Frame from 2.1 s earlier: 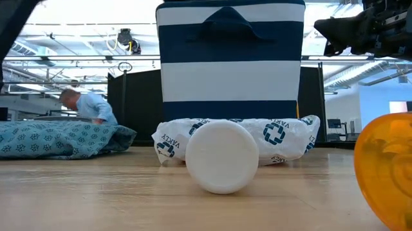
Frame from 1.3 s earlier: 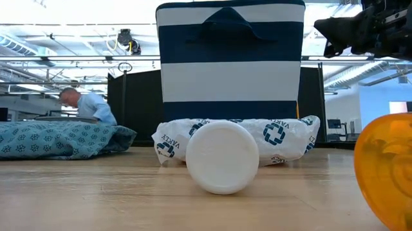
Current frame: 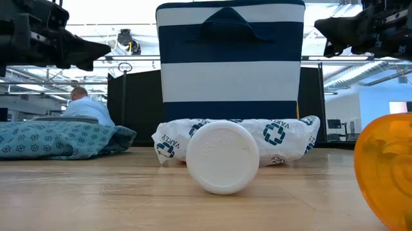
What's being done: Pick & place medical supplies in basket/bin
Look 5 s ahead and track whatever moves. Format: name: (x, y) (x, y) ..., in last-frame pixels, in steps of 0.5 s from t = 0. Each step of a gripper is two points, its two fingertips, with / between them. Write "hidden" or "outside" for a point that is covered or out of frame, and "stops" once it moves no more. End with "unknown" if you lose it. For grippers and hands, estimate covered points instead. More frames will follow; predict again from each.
orange pill bottle: (400, 173) (400, 173) (400, 173) (400, 173) (400, 173) (404, 174) (405, 157) (384, 70) hidden hidden (385, 10)
robot's right gripper: (317, 22)/(317, 22) outside outside outside outside/(319, 8) outside/(387, 92) outside/(391, 141) outside/(390, 132) outside outside outside

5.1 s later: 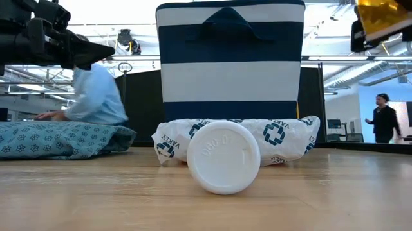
orange pill bottle: (385, 10) (374, 10) hidden hidden hidden hidden hidden hidden hidden hidden hidden
robot's left gripper: (114, 50)/(113, 49) (114, 57)/(113, 57) (115, 61)/(114, 61) (114, 65)/(114, 65) (114, 66)/(114, 66) (114, 70)/(113, 70) stops
robot's right gripper: outside/(357, 2) outside/(351, 7) outside outside (205, 65)/(206, 67) (202, 111)/(203, 112) (209, 136)/(208, 135) (203, 96)/(205, 97) (231, 4)/(232, 10) outside (302, 5)/(302, 5)

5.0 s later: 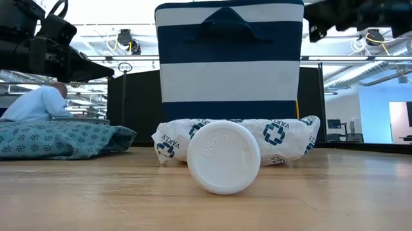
white pill bottle: (223, 157) (223, 157) (223, 157) (223, 157) (223, 157) (223, 157) (223, 157) (223, 157) (230, 104) hidden hidden
robot's left gripper: (114, 71)/(113, 71) (113, 77)/(112, 77) (108, 60)/(107, 59) outside (211, 48)/(185, 60) (247, 80)/(181, 115) (265, 107)/(188, 142) (257, 146)/(194, 169) (244, 111)/(204, 126) outside outside
robot's right gripper: (302, 5)/(302, 5) (317, 16)/(317, 16) (319, 23)/(319, 23) (320, 21)/(320, 21) (320, 24)/(320, 24) (318, 32)/(318, 32) (318, 33)/(318, 33) stops

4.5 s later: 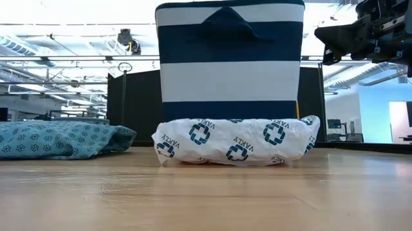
white pill bottle: hidden hidden (107, 29) (115, 38) hidden hidden hidden hidden hidden hidden hidden
robot's left gripper: outside outside (117, 17)/(110, 5) (125, 30)/(124, 19) outside (236, 23)/(238, 16) (252, 97)/(254, 94) (251, 133)/(253, 133) (247, 128)/(249, 129) (202, 7)/outside (121, 14)/(120, 13)

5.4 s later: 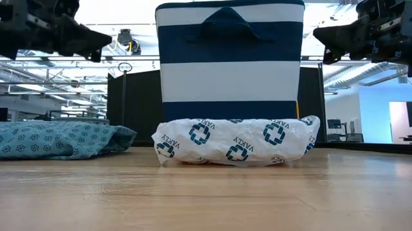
white printed pharmacy bag: (236, 141) (236, 141) (236, 141) (236, 141) (236, 141) (236, 141) (236, 141) (237, 142) (278, 123) (345, 80) (362, 55)
robot's left gripper: (110, 38)/(110, 38) (113, 56)/(112, 55) (113, 56)/(113, 56) (113, 57)/(112, 55) (114, 52)/(112, 51) (114, 52)/(112, 51) (114, 53)/(112, 51) (114, 53)/(112, 52) (114, 56)/(112, 54) stops
robot's right gripper: (316, 36)/(316, 36) (316, 16)/(316, 16) outside outside (328, 59)/(327, 63) (305, 96)/(310, 111) (289, 94)/(295, 113) (285, 107)/(290, 119) (304, 84)/(304, 84) outside outside

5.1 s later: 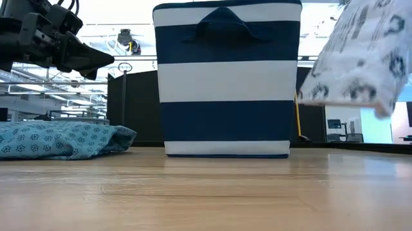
white printed pharmacy bag: (366, 50) (354, 31) (348, 19) hidden hidden hidden hidden hidden hidden hidden hidden
navy and white striped fabric bin: (227, 78) (227, 78) (227, 78) (227, 78) (225, 78) (219, 78) (213, 78) (208, 78) (203, 78) stops
robot's left gripper: (113, 58)/(112, 57) (114, 59)/(112, 57) (115, 62)/(113, 61) (115, 62)/(114, 61) (118, 51)/(116, 50) (117, 54)/(116, 53) (116, 64)/(114, 63) (115, 61)/(113, 60) (115, 63)/(113, 62) (123, 90)/(123, 89) (132, 96)/(132, 95)
robot's right gripper: outside (365, 9)/(365, 9) outside outside outside (217, 11)/(217, 11) (210, 78)/(210, 78) (224, 112)/(224, 112) (214, 79)/(216, 82) (236, 15)/(237, 18) (283, 44)/(283, 44)

